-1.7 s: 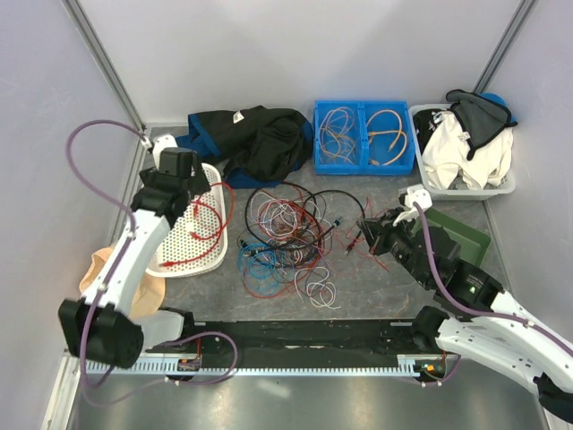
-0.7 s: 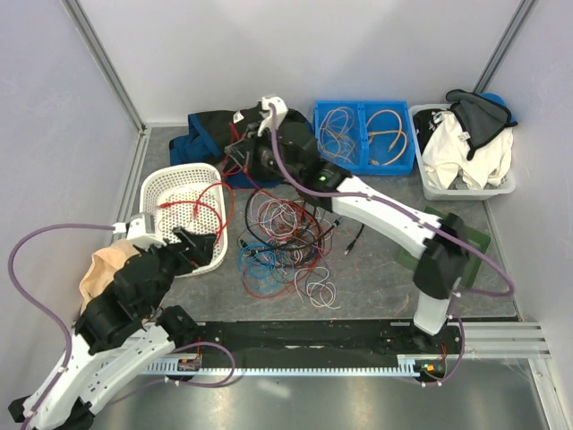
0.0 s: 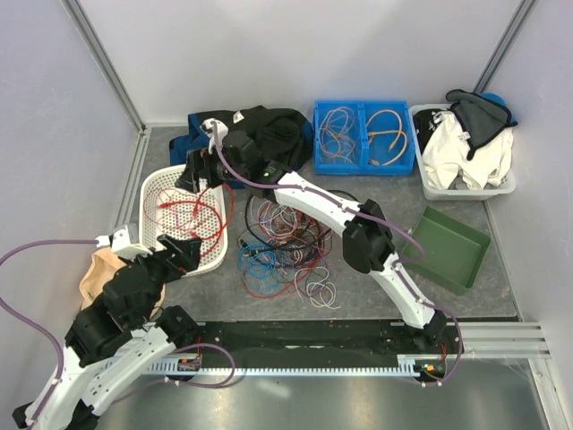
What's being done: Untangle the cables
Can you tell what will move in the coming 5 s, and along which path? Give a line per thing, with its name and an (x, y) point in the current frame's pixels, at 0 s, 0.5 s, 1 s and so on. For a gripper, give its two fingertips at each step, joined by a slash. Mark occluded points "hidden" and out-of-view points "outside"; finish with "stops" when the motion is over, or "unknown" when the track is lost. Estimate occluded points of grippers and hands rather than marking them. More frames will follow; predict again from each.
short black cable: (337, 213) (337, 213) (337, 213) (337, 213) (337, 213) (337, 213) (335, 211) (335, 199) (331, 192) (327, 190) (324, 191)
long black cable: (285, 220) (285, 220) (285, 220) (285, 220) (285, 220) (285, 220) (287, 220) (300, 222) (305, 229) (304, 235) (304, 238)
coiled blue wire: (261, 267) (261, 267) (261, 267) (261, 267) (262, 267) (263, 268) (266, 267) (280, 270) (288, 275) (290, 280) (292, 283)
long white wire: (295, 248) (295, 248) (295, 248) (295, 248) (295, 248) (295, 248) (295, 248) (306, 248) (313, 251) (316, 254) (316, 256)
long red wire: (285, 240) (285, 240) (285, 240) (285, 240) (285, 240) (285, 240) (287, 239) (297, 240) (304, 243) (307, 246) (309, 249)
robot's left gripper: (173, 248)/(198, 238) (203, 237)/(229, 230) (254, 244)/(281, 243) (263, 247)/(289, 245) (258, 259)/(282, 256) (254, 262)/(277, 256) (250, 263)/(272, 257) (247, 257)/(270, 251) (275, 233)/(298, 239) (306, 240)/(324, 253) (305, 240)/(325, 255)
robot's right gripper: (179, 184)/(199, 175) (243, 167)/(272, 157) (314, 212)/(345, 205) (335, 230)/(363, 229) (318, 221)/(336, 225) (314, 230)/(326, 238) (320, 234)/(320, 234) (343, 212)/(343, 212) (344, 218)/(344, 218) stops

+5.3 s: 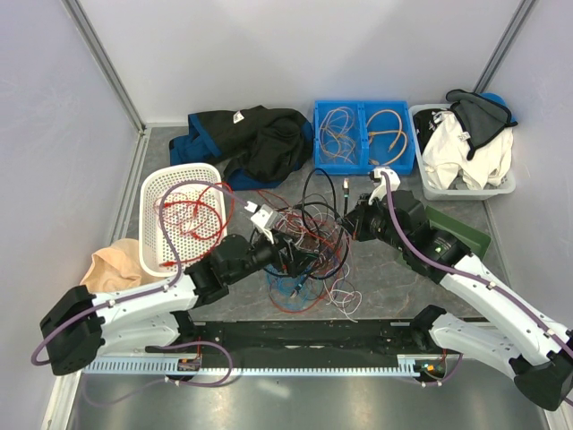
short black cable: (321, 192) (321, 191) (322, 198) (318, 199) (316, 198) (316, 198) (325, 185) (350, 157) (390, 181) (425, 211) (439, 229)
long black cable: (304, 237) (304, 237) (302, 219) (300, 196) (300, 192) (301, 201) (301, 207) (302, 222) (308, 247) stops
long red wire: (309, 250) (308, 252) (300, 255) (297, 255) (296, 255) (296, 255) (297, 255) (300, 254) (304, 253) stops
robot's left gripper: (298, 238)/(317, 253) (318, 264)/(318, 264) (301, 203)/(301, 203) (301, 168)/(301, 168) (313, 174)/(313, 174) (311, 190)/(311, 190) (308, 192)/(308, 192) (300, 203)/(300, 203) (305, 229)/(331, 242) (305, 225)/(327, 236) (292, 250)/(313, 255)
robot's right gripper: (340, 220)/(340, 220) (338, 217)/(340, 216) (338, 211)/(360, 209) (334, 223)/(354, 220) (317, 215)/(337, 215) (284, 191)/(302, 193) (291, 197)/(291, 197) (330, 139)/(330, 139) (367, 173)/(367, 173) (404, 200)/(404, 200) (414, 210)/(414, 210)

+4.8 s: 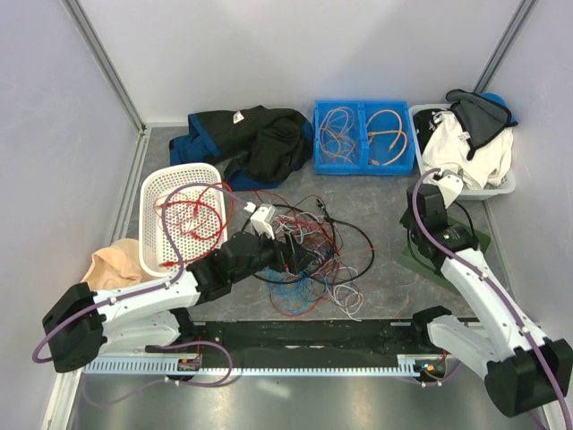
short black cable: (438, 228) (442, 233) (434, 232) (432, 238) (431, 241) (428, 241) (428, 241) (427, 241) (431, 234) (445, 225) (459, 227)
robot's left gripper: (295, 248)/(316, 254) (290, 249)/(311, 254) (290, 252)/(311, 256) (288, 250)/(310, 254) (289, 254)/(311, 257) (290, 256)/(312, 259) (290, 257)/(312, 260) (290, 260)/(311, 264) stops
robot's right gripper: (414, 213)/(414, 213) (424, 211)/(424, 211) (424, 205)/(438, 217) (406, 195)/(424, 207) (393, 226)/(410, 234) (401, 227)/(406, 229) (400, 227)/(414, 234) (395, 221)/(410, 230) (402, 221)/(402, 221) (432, 200)/(432, 200) (441, 214)/(441, 214)

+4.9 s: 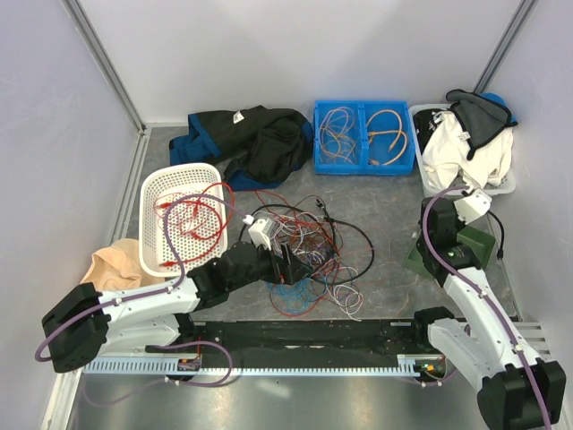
short black cable: (459, 228) (458, 225) (454, 233) (450, 228) (449, 228) (445, 230) (444, 229) (441, 225) (440, 234) (441, 243) (447, 236)
robot's left gripper: (290, 263)/(311, 267) (288, 264)/(308, 268) (289, 269)/(309, 273) (293, 274)/(315, 278) stops
robot's right gripper: (440, 215)/(440, 215) (439, 207)/(439, 207) (429, 219)/(429, 219) (428, 214)/(428, 214) (423, 217)/(423, 217) (416, 216)/(416, 216) (417, 214)/(417, 214) (418, 210)/(418, 210) (416, 223)/(416, 223) (422, 226)/(422, 226) (429, 229)/(429, 229)

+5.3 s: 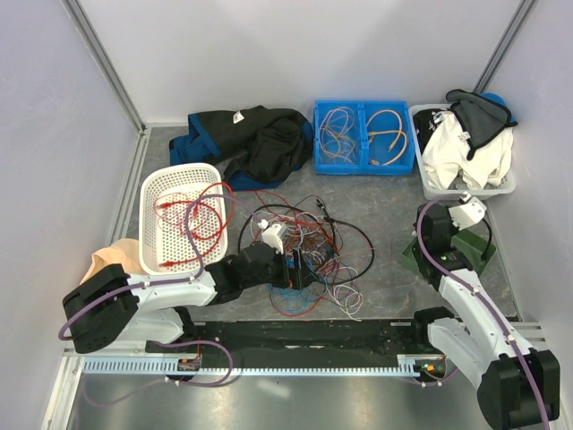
short black cable: (451, 229) (457, 222) (459, 222) (460, 221) (462, 220) (459, 220) (455, 212) (451, 211) (450, 217) (451, 223) (453, 226)
robot's left gripper: (295, 273)/(317, 277) (295, 272)/(316, 276) (293, 274)/(315, 277) (293, 276)/(315, 279) (301, 274)/(322, 277) (294, 273)/(315, 276) (280, 271)/(303, 278) (271, 271)/(294, 277) (270, 274)/(293, 280) (274, 276)/(297, 282) (278, 276)/(300, 283)
robot's right gripper: (433, 217)/(433, 217) (441, 205)/(441, 205) (439, 209)/(439, 209) (448, 200)/(448, 200) (454, 196)/(454, 196) (446, 198)/(446, 198) (438, 197)/(438, 197) (430, 201)/(430, 201) (420, 207)/(420, 207) (434, 213)/(434, 213) (438, 208)/(438, 208)

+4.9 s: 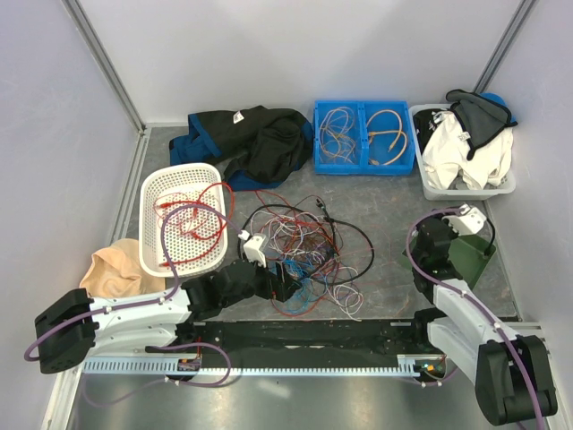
short black cable: (452, 228) (454, 224) (452, 228) (449, 231) (449, 235) (449, 235) (449, 235) (449, 235) (449, 235) (449, 242) (449, 242)
robot's left gripper: (278, 276)/(300, 283) (279, 275)/(301, 282) (279, 277)/(301, 284) (279, 277)/(301, 284) (277, 272)/(301, 278) (271, 272)/(296, 274) (249, 261)/(274, 257) (249, 267)/(274, 263) (248, 265)/(273, 261) (246, 244)/(271, 241) (259, 218)/(281, 223)
robot's right gripper: (438, 211)/(438, 211) (444, 201)/(444, 201) (438, 210)/(440, 212) (435, 208)/(447, 222) (375, 197)/(392, 203) (352, 228)/(366, 231) (309, 229)/(322, 226) (307, 245)/(319, 241) (314, 235)/(314, 235) (315, 162)/(315, 162) (306, 181)/(306, 181)

